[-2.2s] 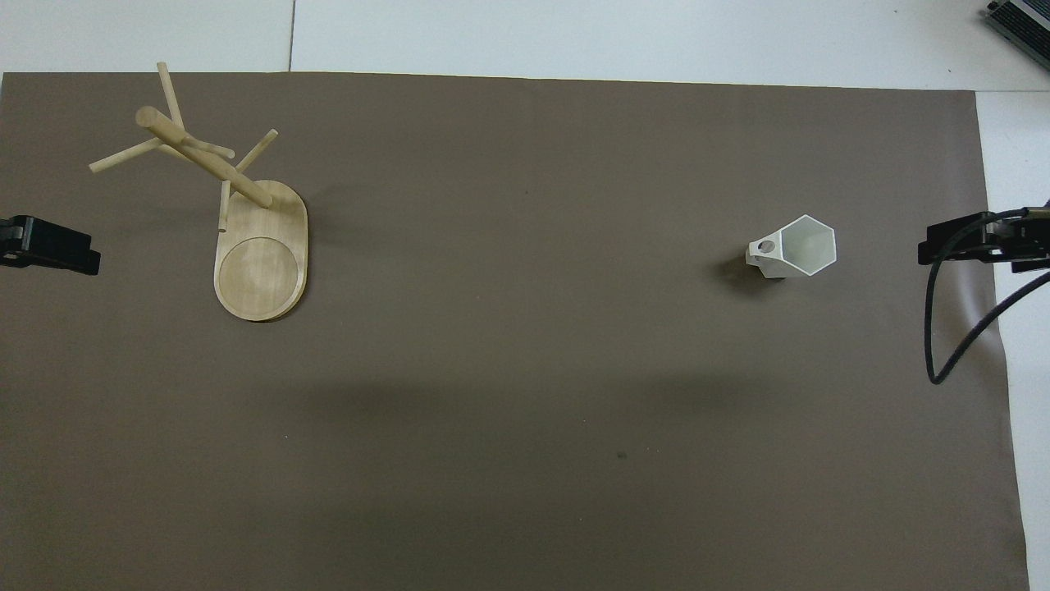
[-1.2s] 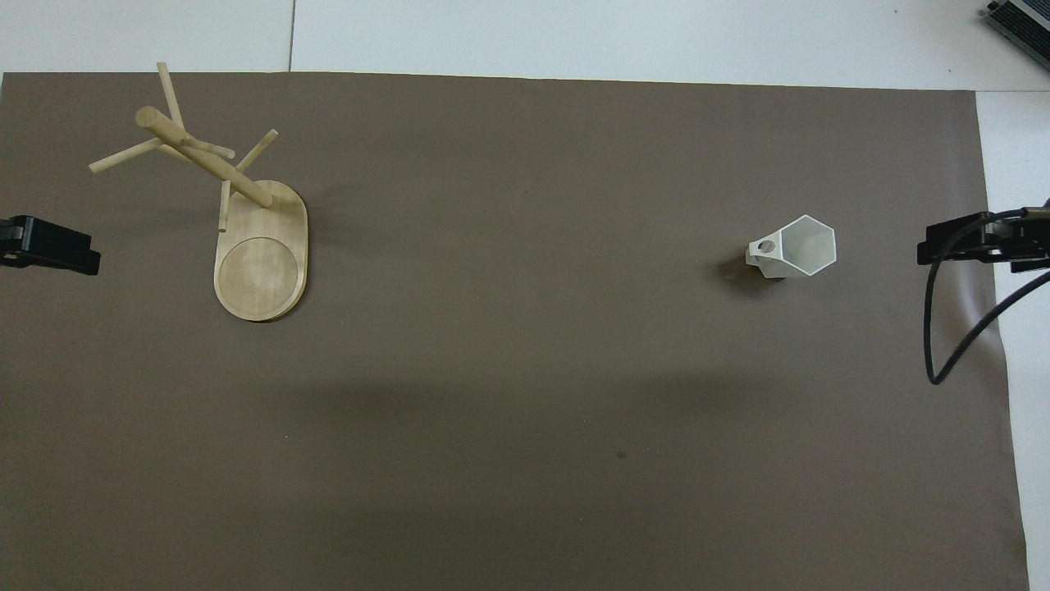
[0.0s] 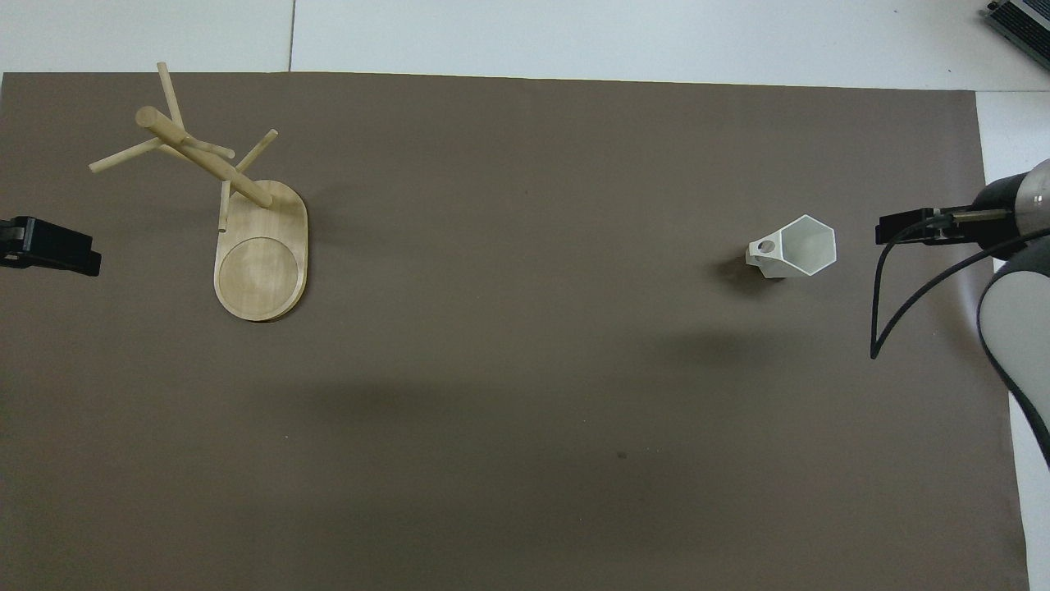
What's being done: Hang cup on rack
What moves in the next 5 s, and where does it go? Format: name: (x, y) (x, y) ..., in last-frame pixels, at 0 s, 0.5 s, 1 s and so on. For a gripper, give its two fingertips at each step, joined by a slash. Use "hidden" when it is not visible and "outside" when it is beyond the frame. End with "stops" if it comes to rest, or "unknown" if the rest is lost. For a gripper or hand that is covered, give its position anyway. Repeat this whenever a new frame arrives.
white hexagonal cup: (792, 248) (792, 248) (792, 248) (792, 248) (792, 248) (792, 248) (790, 245) (786, 233) (778, 236) (751, 237) (689, 226)
robot's right gripper: (959, 233)/(880, 234) (916, 216)/(846, 218) (886, 215)/(821, 218) (866, 225)/(804, 228) (856, 229)/(796, 230) (844, 230)/(800, 230) (836, 230)/(807, 230) (823, 229)/(817, 229) (822, 231)/(816, 231) (806, 228)/(799, 229) (749, 217)/(742, 217)

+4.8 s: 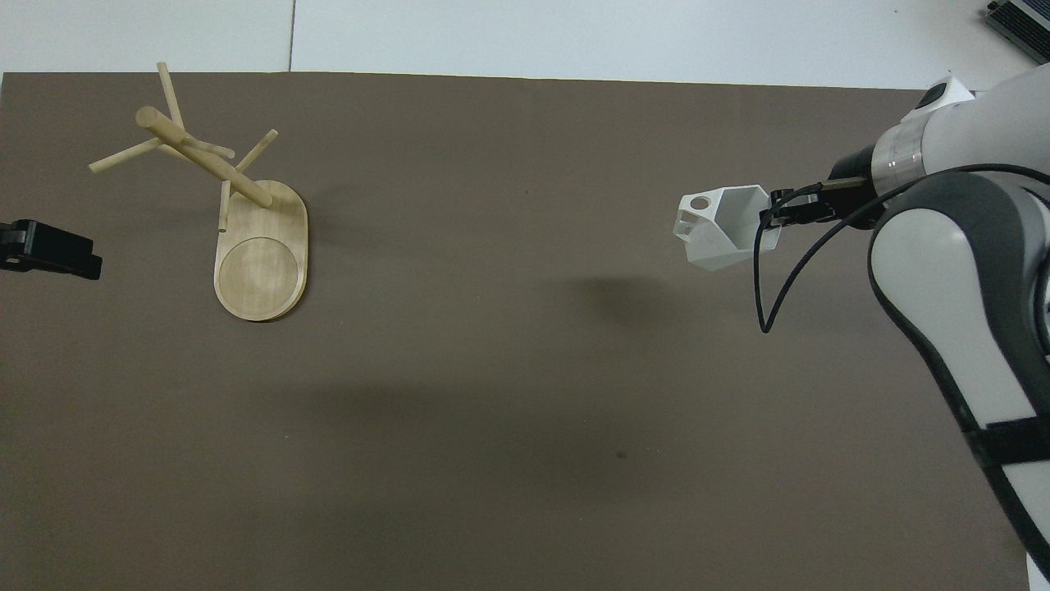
white hexagonal cup: (725, 227) (627, 226) (532, 235) (449, 223) (399, 216) (372, 225) (355, 260) (344, 288) stops
robot's left gripper: (87, 267)/outside (89, 276)/outside (142, 295)/(66, 271) (230, 320)/(184, 262) (291, 346)/(266, 274) (304, 368)/(290, 286) (255, 350)/(244, 265) (255, 339)/(246, 256) (298, 336)/(292, 253) (323, 353)/(322, 268) (321, 363)/(321, 272)
robot's right gripper: (774, 220)/(767, 220) (678, 220)/(672, 220) (585, 232)/(580, 232) (510, 228)/(505, 226) (453, 219)/(447, 216) (437, 230)/(431, 227) (408, 269)/(400, 267) (404, 291)/(396, 290) stops

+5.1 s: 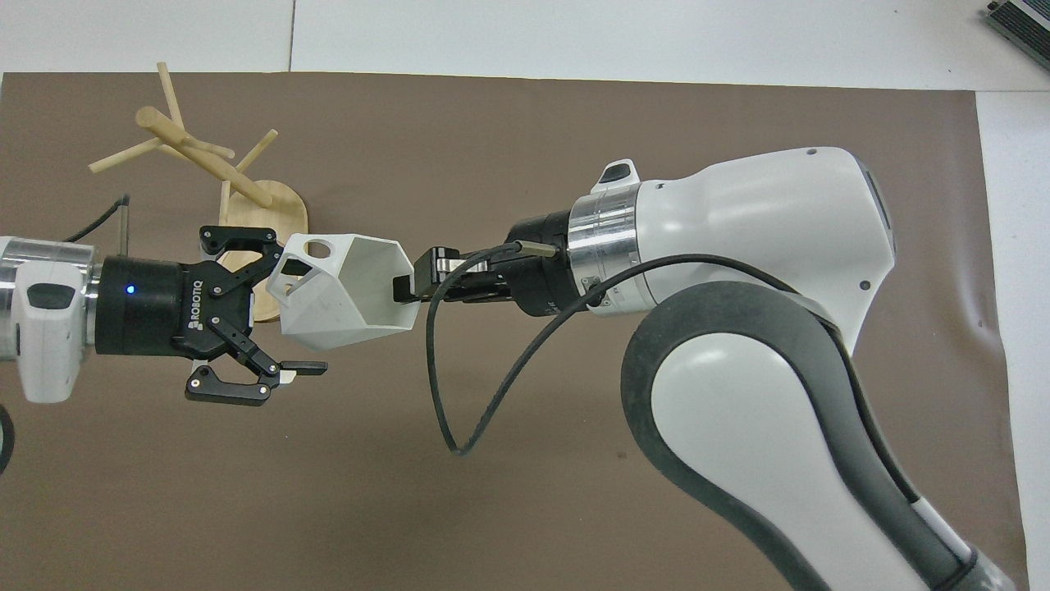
white hexagonal cup: (343, 291) (343, 295) (343, 295) (346, 297) (345, 297) (343, 288) (338, 272) (334, 251) (322, 247) (323, 225) (303, 196)
robot's left gripper: (320, 364)/(321, 273) (328, 357)/(328, 286) (330, 355)/(329, 289) (331, 357)/(331, 290) (332, 359)/(331, 291) (330, 351)/(327, 285) (325, 325)/(310, 269) (330, 298)/(300, 252) (315, 301)/(280, 259) (320, 274)/(283, 233) (302, 243)/(259, 207)
robot's right gripper: (405, 291)/(398, 290) (405, 294)/(397, 293) (405, 294)/(397, 293) (411, 294)/(392, 292) (444, 294)/(378, 281) (501, 251)/(439, 234) (604, 207)/(543, 199) (767, 181)/(701, 178) (904, 211)/(831, 212) (962, 254)/(886, 252) (999, 287)/(920, 283)

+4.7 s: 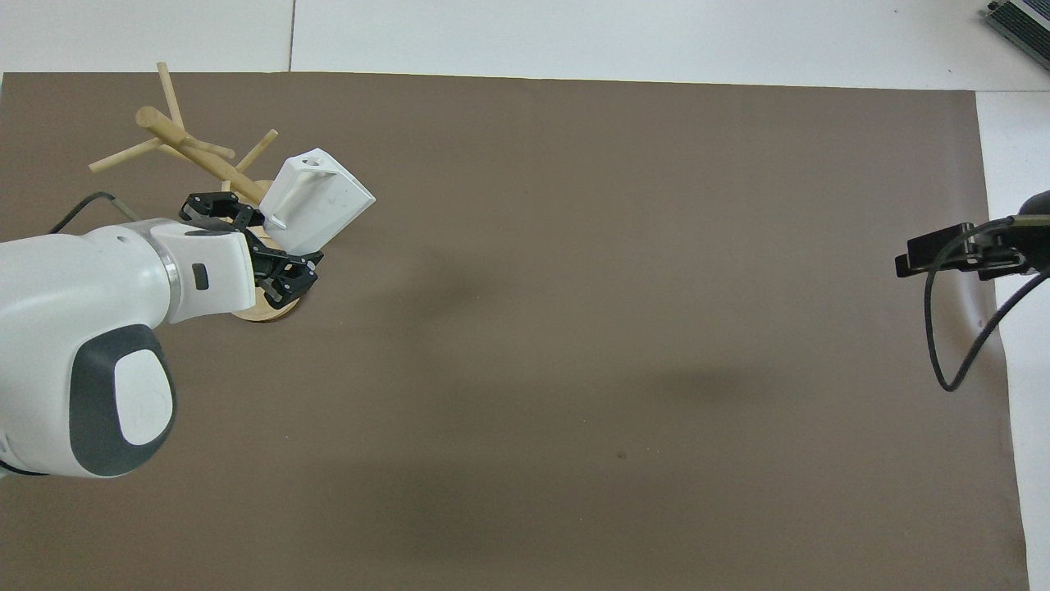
white hexagonal cup: (315, 202) (292, 191) (268, 184) (259, 184) (256, 184) (256, 171) (235, 154) stops
robot's left gripper: (313, 252)/(273, 214) (300, 244)/(255, 214) (288, 236)/(240, 215) (292, 230)/(244, 227) (295, 224)/(248, 227) (294, 207)/(246, 208) (273, 198)/(226, 203) (274, 201)/(228, 210) (273, 198)/(209, 207) (256, 217)/(181, 216) (210, 280)/(120, 269)
robot's right gripper: (983, 273)/(905, 270) (1016, 283)/(934, 279) (1037, 281)/(949, 279) stops

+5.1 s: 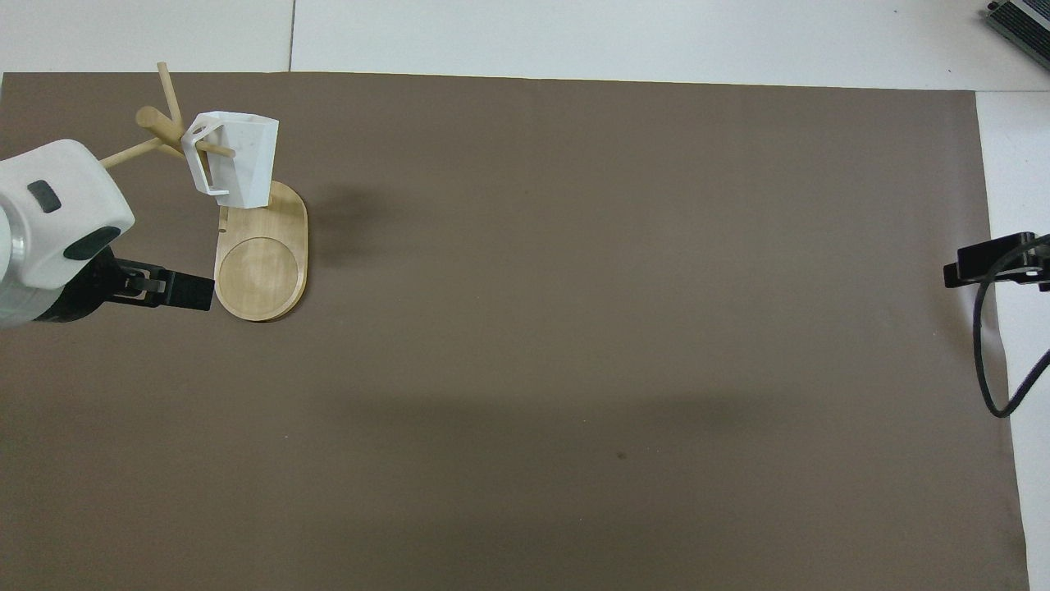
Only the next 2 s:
robot's left gripper: (200, 294)/(107, 281) (166, 288)/(67, 271) (163, 298)/(66, 283) stops

